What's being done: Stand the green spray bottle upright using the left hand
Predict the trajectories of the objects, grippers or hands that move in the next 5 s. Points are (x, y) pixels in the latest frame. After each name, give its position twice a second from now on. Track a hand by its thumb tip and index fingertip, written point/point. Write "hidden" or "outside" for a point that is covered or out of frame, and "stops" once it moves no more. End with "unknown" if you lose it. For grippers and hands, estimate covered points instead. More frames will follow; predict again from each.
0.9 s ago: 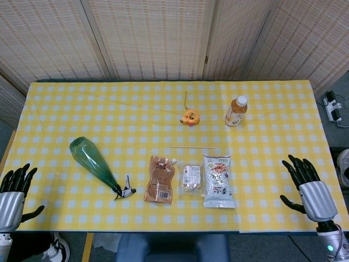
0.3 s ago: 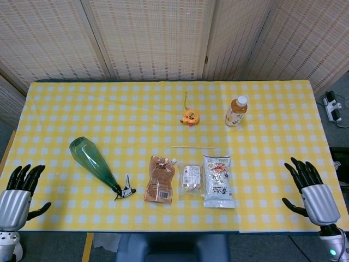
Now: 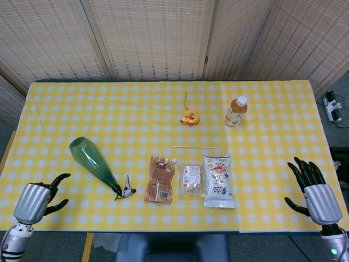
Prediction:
green spray bottle: (98, 165) (98, 165) (98, 165) (98, 165) (98, 164) (100, 161) (101, 159) (101, 159) (101, 159) (103, 154) (100, 146)
left robot hand: (68, 200)/(70, 175) (84, 199)/(91, 176) (98, 195)/(106, 174) (109, 192)/(117, 173) (119, 187)/(126, 169) (125, 179)/(132, 163) (125, 179)/(134, 163) (119, 177)/(127, 164) (116, 177)/(124, 164) (119, 169)/(124, 158) (111, 156)/(113, 145)
right robot hand: (285, 198)/(288, 163) (285, 195)/(288, 160) (290, 194)/(296, 159) (296, 195)/(303, 159) (303, 196)/(312, 160) (313, 197)/(325, 162) (314, 201)/(327, 165) (312, 203)/(324, 167) (311, 204)/(323, 167) (311, 204)/(322, 167) (308, 205)/(319, 168)

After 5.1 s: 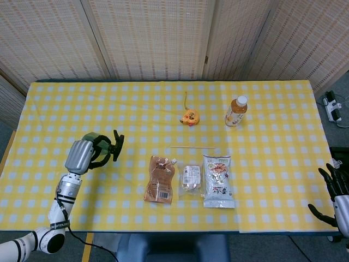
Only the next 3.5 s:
green spray bottle: (100, 145) (89, 134) (85, 146) (88, 147) (86, 147) (82, 146) stops
left robot hand: (110, 154)/(111, 143) (80, 141)/(77, 129) (78, 146)/(70, 130) (80, 146)/(70, 131) (82, 147)/(74, 128) (78, 153)/(61, 119) (47, 155)/(23, 123) (46, 184)/(32, 151)
right robot hand: (308, 205)/(319, 169) (298, 204)/(304, 168) (296, 204)/(302, 167) (297, 203)/(304, 167) (297, 203)/(304, 167) (297, 204)/(304, 168) (295, 205)/(301, 169) (293, 205)/(298, 169)

